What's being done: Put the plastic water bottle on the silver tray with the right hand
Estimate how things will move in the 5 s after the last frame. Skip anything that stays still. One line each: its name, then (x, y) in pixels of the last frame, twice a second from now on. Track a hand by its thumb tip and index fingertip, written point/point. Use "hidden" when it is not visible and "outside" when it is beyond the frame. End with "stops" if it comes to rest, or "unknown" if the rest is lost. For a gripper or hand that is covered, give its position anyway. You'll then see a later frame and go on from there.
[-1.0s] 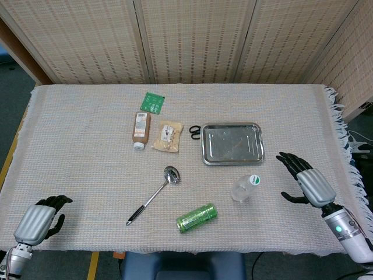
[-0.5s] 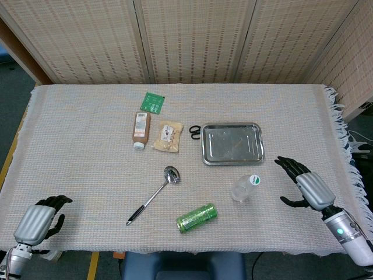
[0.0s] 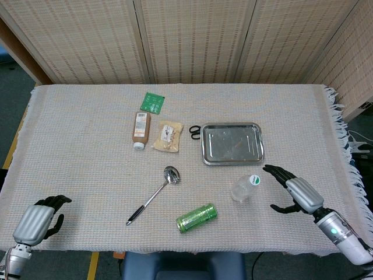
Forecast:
clear plastic water bottle: (244, 187) (238, 182) (240, 186) (243, 176) (251, 159) (240, 168) (251, 159) (254, 162) (243, 167) (235, 172) (237, 169)
right hand: (270, 205)/(263, 168) (243, 189)/(236, 160) (237, 196)/(228, 170) (240, 186)/(235, 168) (245, 168)/(242, 150) (237, 177)/(233, 159) (247, 168)/(243, 150) (252, 170)/(246, 153) (239, 177)/(235, 159) (231, 182)/(225, 163) (233, 179)/(228, 161)

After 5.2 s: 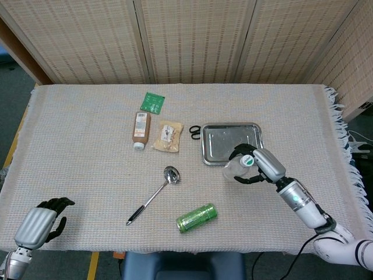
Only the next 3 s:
clear plastic water bottle: (238, 167) (242, 157) (234, 142) stops
right hand: (234, 177)/(229, 160) (238, 166)/(234, 148) (231, 149)/(228, 132) (230, 146)/(228, 131) (238, 148)/(236, 117) (256, 155)/(253, 121) (277, 174)/(275, 141)

